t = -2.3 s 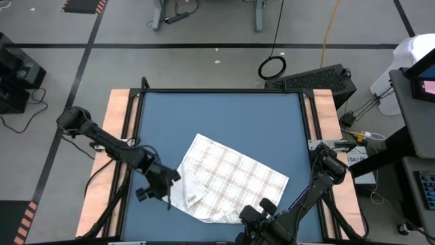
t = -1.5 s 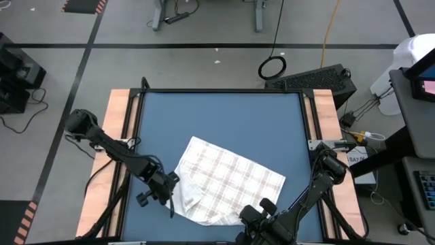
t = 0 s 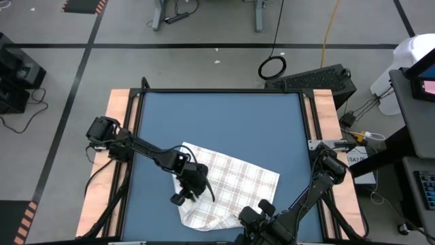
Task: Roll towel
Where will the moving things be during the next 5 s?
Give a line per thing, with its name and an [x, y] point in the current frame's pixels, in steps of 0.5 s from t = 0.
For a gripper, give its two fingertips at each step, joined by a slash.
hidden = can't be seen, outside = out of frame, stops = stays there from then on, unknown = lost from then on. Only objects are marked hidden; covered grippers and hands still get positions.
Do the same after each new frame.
robot's left gripper: [198, 198]/[195, 202] [195, 183]/[190, 191] [195, 194]/[188, 200] [197, 200]/[194, 202] [201, 202]/[199, 203] [205, 196]/[202, 200] [202, 190]/[196, 197] [202, 192]/[196, 199] [201, 193]/[197, 198] [197, 197]/[197, 197] [187, 193]/[187, 193]
robot's right gripper: [243, 220]/[243, 220] [243, 221]/[243, 221] [243, 221]/[243, 220] [243, 221]/[243, 220] [243, 221]/[243, 221] [242, 222]/[242, 221] [242, 222]/[242, 221] [242, 222]/[242, 221] [242, 222]/[242, 221] [242, 222]/[242, 221] [237, 228]/[237, 228]

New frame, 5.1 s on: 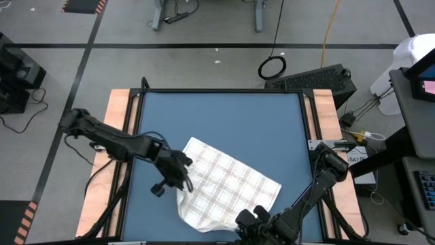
white plaid towel: [222, 189] [216, 189] [218, 191] [218, 189] [217, 184] [217, 184] [216, 182] [216, 182] stops
robot's left gripper: [183, 190]/[183, 190] [167, 172]/[167, 172] [160, 170]/[160, 170] [164, 165]/[164, 165] [169, 162]/[169, 162] [171, 158]/[171, 159] [173, 154]/[173, 154] [173, 151]/[173, 151] [173, 146]/[173, 147] [176, 146]/[176, 147] [176, 143]/[177, 144]
robot's right gripper: [236, 229]/[236, 229] [244, 227]/[244, 227] [260, 232]/[260, 231] [266, 216]/[266, 216] [272, 201]/[272, 201] [269, 197]/[269, 197] [268, 196]/[268, 195] [267, 192]/[267, 192] [265, 188]/[265, 188] [266, 188]/[267, 186] [267, 189]/[270, 185]

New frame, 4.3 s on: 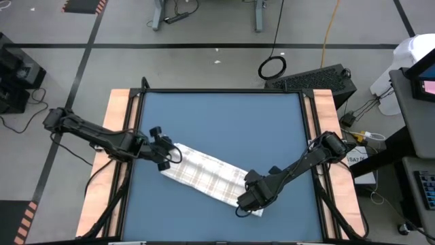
robot's left gripper: [174, 146]/[174, 147] [176, 145]/[176, 145] [179, 142]/[179, 143] [179, 143]/[180, 144] [180, 143]/[180, 144] [180, 143]/[180, 144] [179, 140]/[179, 141] [181, 137]/[182, 141] [187, 150]/[187, 153] [192, 150]/[192, 152] [196, 181]/[195, 183]
robot's right gripper: [265, 188]/[265, 187] [266, 188]/[269, 186] [266, 190]/[271, 186] [250, 181]/[254, 177] [262, 178]/[268, 175] [253, 186]/[258, 185] [257, 194]/[262, 193] [248, 193]/[252, 193] [232, 175]/[234, 173] [231, 178]/[231, 178] [227, 177]/[227, 177]

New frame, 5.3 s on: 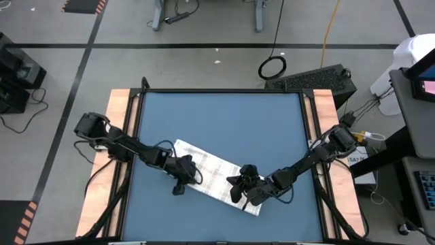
white plaid towel: [214, 178] [207, 178] [204, 177] [200, 175] [201, 174] [205, 172] [210, 169] [212, 167] [212, 167] [220, 163] [220, 163]
robot's left gripper: [193, 182]/[193, 185] [191, 173]/[190, 175] [179, 164]/[179, 166] [168, 159]/[168, 161] [165, 150]/[166, 151] [175, 149]/[176, 150] [196, 129]/[197, 130] [190, 124]/[191, 126] [181, 138]/[181, 140] [198, 127]/[198, 129] [186, 128]/[187, 130]
robot's right gripper: [227, 178]/[227, 178] [220, 173]/[220, 173] [216, 171]/[216, 171] [214, 162]/[214, 162] [227, 143]/[227, 143] [231, 131]/[231, 131] [233, 136]/[233, 136] [230, 142]/[230, 142] [223, 162]/[223, 162] [225, 166]/[225, 166] [219, 143]/[219, 143]

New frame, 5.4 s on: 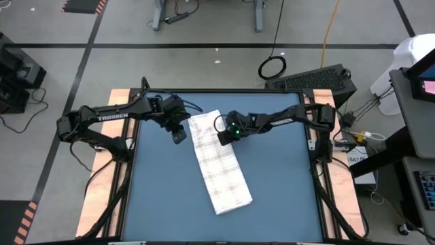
white plaid towel: [220, 163] [227, 161] [232, 161] [231, 159] [230, 156] stops
robot's left gripper: [184, 132]/[185, 133] [183, 129]/[184, 131] [193, 124]/[194, 126] [198, 124]/[199, 126] [199, 129]/[200, 130] [200, 134]/[201, 135] [196, 137]/[197, 139] [202, 139]/[202, 141] [210, 141]/[210, 143] [213, 145]/[213, 148] [225, 169]/[225, 172]
robot's right gripper: [223, 139]/[223, 139] [241, 141]/[241, 141] [245, 125]/[245, 125] [235, 128]/[235, 128] [232, 123]/[232, 123] [220, 112]/[220, 112] [224, 122]/[224, 122] [245, 145]/[245, 145] [247, 147]/[247, 147] [241, 145]/[241, 145] [243, 173]/[243, 170]

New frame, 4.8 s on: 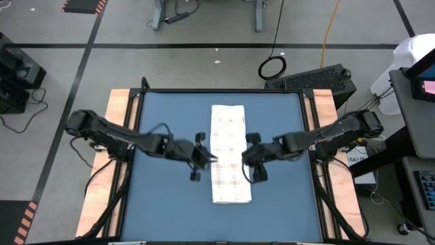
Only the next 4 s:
robot's left gripper: [218, 158]/[217, 161] [226, 173]/[226, 181] [219, 189]/[218, 199] [216, 198]/[212, 212] [217, 195]/[212, 205] [219, 196]/[213, 204] [220, 195]/[213, 201] [219, 197]/[216, 201] [218, 199]/[217, 199]
robot's right gripper: [241, 161]/[241, 160] [248, 183]/[247, 178] [254, 195]/[254, 190] [256, 206]/[255, 200] [252, 204]/[252, 198] [252, 203]/[252, 197] [252, 202]/[252, 196] [252, 202]/[252, 196] [251, 206]/[251, 201]

